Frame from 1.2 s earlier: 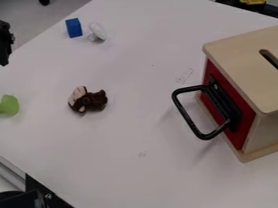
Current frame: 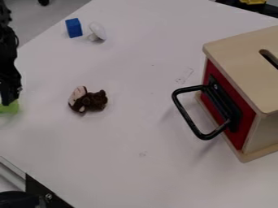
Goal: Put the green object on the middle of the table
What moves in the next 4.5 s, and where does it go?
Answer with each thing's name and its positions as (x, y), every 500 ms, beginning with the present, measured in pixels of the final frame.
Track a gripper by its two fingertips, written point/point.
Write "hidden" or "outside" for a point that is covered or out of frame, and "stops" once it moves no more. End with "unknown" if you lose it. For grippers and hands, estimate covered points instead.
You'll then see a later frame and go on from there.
green toy: (8, 106) (8, 104) (8, 99) (9, 93) (49, 64) (105, 57) (130, 65) (143, 74) stops
black robot gripper: (7, 103)/(0, 87) (14, 114)/(0, 94) (16, 109)/(0, 92) (17, 105)/(1, 91) (58, 75)/(42, 62) (113, 69)/(98, 56) (136, 76)/(122, 63) (149, 84)/(135, 72) (151, 86)/(134, 71) (152, 80)/(132, 66)

